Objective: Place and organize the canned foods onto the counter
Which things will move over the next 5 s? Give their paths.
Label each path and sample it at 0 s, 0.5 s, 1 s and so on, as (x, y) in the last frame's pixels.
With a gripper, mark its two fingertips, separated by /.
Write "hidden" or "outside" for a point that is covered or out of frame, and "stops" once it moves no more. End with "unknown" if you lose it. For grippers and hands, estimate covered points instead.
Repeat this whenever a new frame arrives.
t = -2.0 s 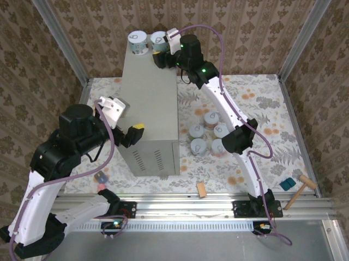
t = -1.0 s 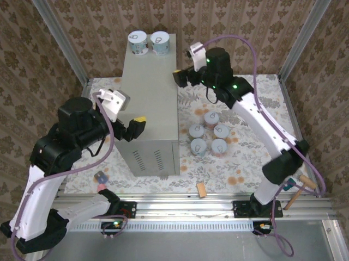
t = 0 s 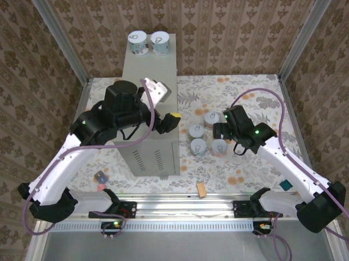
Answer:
pink can: (219, 148) (219, 148) hidden hidden hidden hidden (219, 141) (212, 115) (197, 93) (180, 94) (162, 98)
robot's left gripper: (161, 97)/(179, 115) (169, 99)/(187, 118) (167, 100)/(185, 119) (168, 100)/(186, 119) (169, 100)/(187, 119) (170, 101)/(187, 119) (170, 101)/(187, 120) (153, 101)/(172, 122) (127, 97)/(150, 116) (119, 99)/(142, 118) (115, 100)/(139, 120)
robot's right gripper: (219, 129)/(240, 128) (214, 148)/(235, 147) (208, 149)/(227, 149) (209, 147)/(227, 148) (211, 149)/(229, 150) (213, 147)/(227, 147) (215, 141)/(229, 140) (210, 121)/(225, 117) (197, 100)/(211, 93) (181, 99)/(193, 90) (163, 105)/(176, 94)

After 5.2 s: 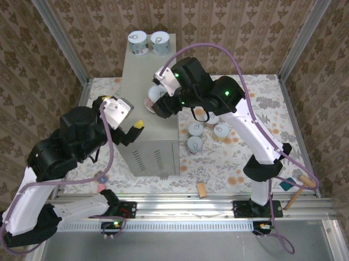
pink can: (155, 99) (155, 100) (154, 100) (152, 97) (148, 91) (145, 84) (139, 71) (136, 63) stops
robot's left gripper: (117, 102)/(140, 121) (122, 102)/(144, 121) (128, 100)/(150, 116) (133, 91)/(155, 105) (141, 86)/(160, 97) (137, 80)/(154, 88) (128, 67)/(145, 72) (127, 58)/(143, 63) (127, 60)/(147, 66) (123, 65)/(142, 73) (127, 67)/(142, 74)
robot's right gripper: (156, 106)/(168, 94) (149, 108)/(162, 94) (162, 107)/(181, 87) (196, 119)/(217, 99) (195, 131)/(213, 110) (190, 131)/(207, 111) (183, 122)/(201, 105) (182, 120)/(200, 104) (180, 119)/(198, 103) (178, 118)/(196, 102) (177, 117)/(195, 101)

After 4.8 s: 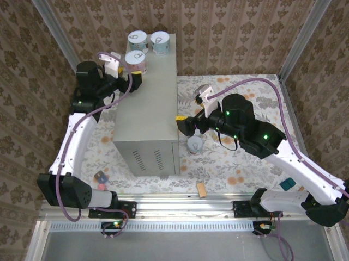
robot's left gripper: (124, 66)/(140, 73) (129, 65)/(143, 71) (129, 62)/(144, 68) (130, 59)/(144, 65) (131, 59)/(145, 64) (131, 58)/(145, 63) (130, 57)/(147, 64) (112, 63)/(133, 70) (89, 76)/(110, 75) (98, 70)/(116, 69) (105, 62)/(123, 62)

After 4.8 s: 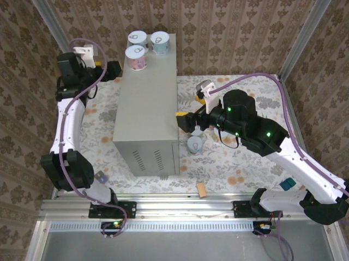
yellow can: (221, 133) (221, 133) (221, 133) (221, 133) (221, 133) (221, 133) hidden hidden hidden (219, 108) (201, 99)
robot's left gripper: (101, 64)/(119, 63) (109, 62)/(126, 62) (110, 62)/(127, 62) (101, 65)/(121, 66) (126, 82)/(147, 94) (152, 98)/(169, 116) (173, 107)/(187, 128) (173, 106)/(188, 128) (175, 106)/(190, 127) (170, 102)/(186, 124) (137, 95)/(157, 112)
robot's right gripper: (177, 113)/(196, 99) (177, 113)/(196, 99) (179, 114)/(198, 100) (184, 112)/(205, 100) (205, 108)/(227, 105) (213, 133)/(234, 133) (215, 136)/(233, 137) (216, 134)/(230, 135) (217, 130)/(231, 130) (214, 114)/(229, 112) (200, 99)/(214, 93)

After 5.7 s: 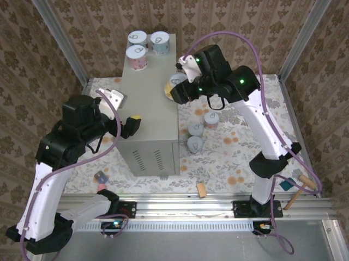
yellow can: (176, 86) (170, 85) (163, 81) (159, 73) (160, 69) (161, 66) (163, 62) (163, 60) (160, 58) stops
robot's left gripper: (115, 103)/(137, 117) (114, 106)/(136, 120) (118, 107)/(139, 121) (120, 107)/(141, 121) (121, 107)/(142, 121) stops
robot's right gripper: (174, 94)/(187, 85) (166, 93)/(181, 82) (160, 90)/(175, 79) (156, 79)/(171, 69) (155, 79)/(173, 69) (156, 80)/(173, 71) (161, 75)/(176, 67) (158, 69)/(174, 62) (156, 68)/(171, 60) stops

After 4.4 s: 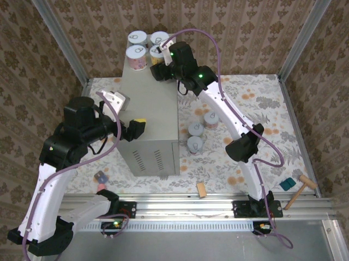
robot's right gripper: (154, 68)/(170, 60) (154, 68)/(170, 59) (154, 71)/(173, 61) (179, 71)/(198, 66) (176, 56)/(194, 53) (174, 58)/(192, 55) (174, 58)/(190, 55) (173, 58)/(190, 55) (172, 58)/(189, 54) (171, 56)/(189, 53) (172, 55)/(190, 53)

